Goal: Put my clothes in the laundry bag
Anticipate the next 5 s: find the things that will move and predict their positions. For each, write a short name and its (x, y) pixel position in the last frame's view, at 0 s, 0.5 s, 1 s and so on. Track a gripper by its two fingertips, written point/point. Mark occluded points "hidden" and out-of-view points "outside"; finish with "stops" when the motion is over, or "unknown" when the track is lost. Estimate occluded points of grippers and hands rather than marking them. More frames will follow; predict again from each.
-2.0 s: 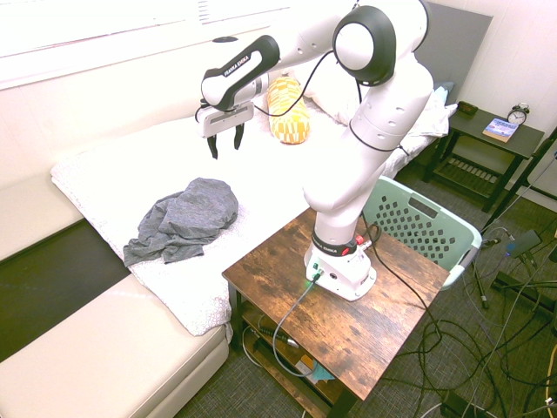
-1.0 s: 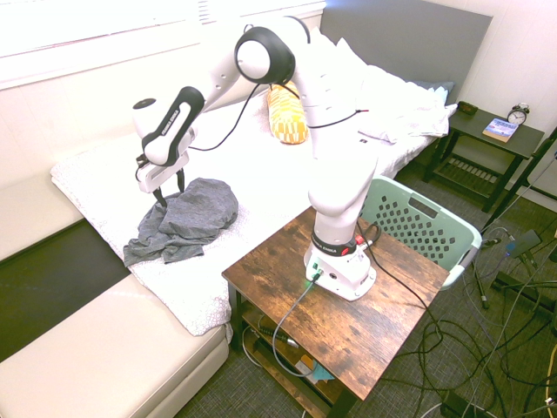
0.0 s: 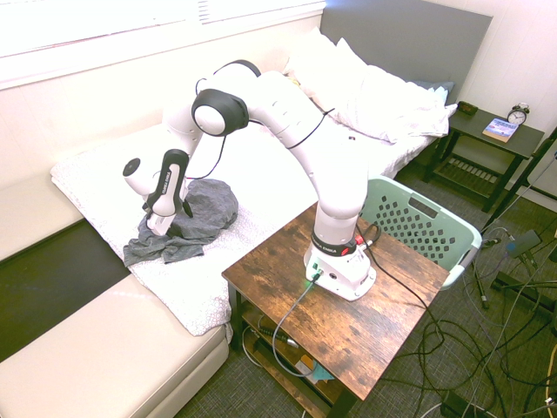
gray long-sleeved shirt: (184, 221) (184, 221) (185, 221) (186, 221) (187, 222) (189, 221) (192, 220) (234, 201) (295, 178) (367, 174) (399, 174)
robot gripper: (181, 236)/(191, 218) (190, 232)/(201, 212) (194, 226)/(201, 214) (199, 221)/(202, 217) (203, 218)/(206, 216) (204, 213)/(207, 211) (216, 206)/(218, 202) (256, 164)/(257, 161) (319, 126)/(320, 123) (382, 119)/(383, 115) (414, 131)/(417, 128)

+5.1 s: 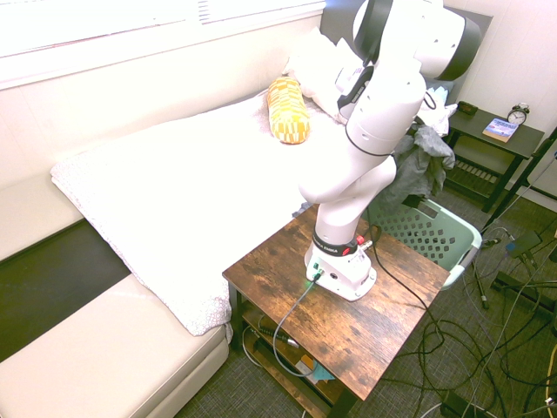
gray long-sleeved shirt: (402, 174) (396, 199) (384, 240) (384, 242) (384, 242) (384, 242) (384, 242) (384, 242) (385, 238) (387, 230) (390, 241)
robot gripper: (419, 136)/(422, 133) (417, 153)/(425, 144) (365, 164)/(378, 153) (335, 191)/(352, 181) (321, 204)/(339, 194) (314, 210)/(332, 201) (309, 211)/(325, 203) (318, 208)/(325, 203) (343, 194)/(346, 192) (390, 167)/(393, 165) (386, 196)/(393, 192)

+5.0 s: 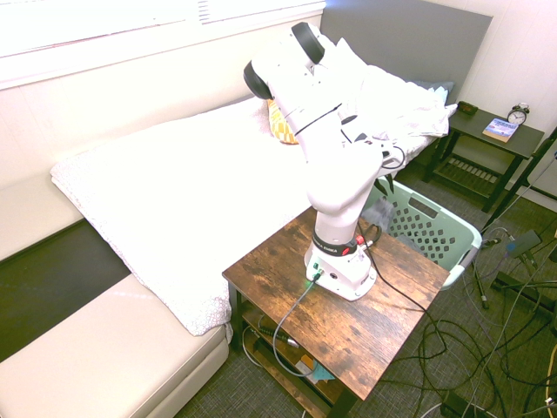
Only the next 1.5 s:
robot gripper: (386, 196)/(393, 192) (341, 176)/(356, 169) (273, 140)/(293, 131) (212, 133)/(232, 123)

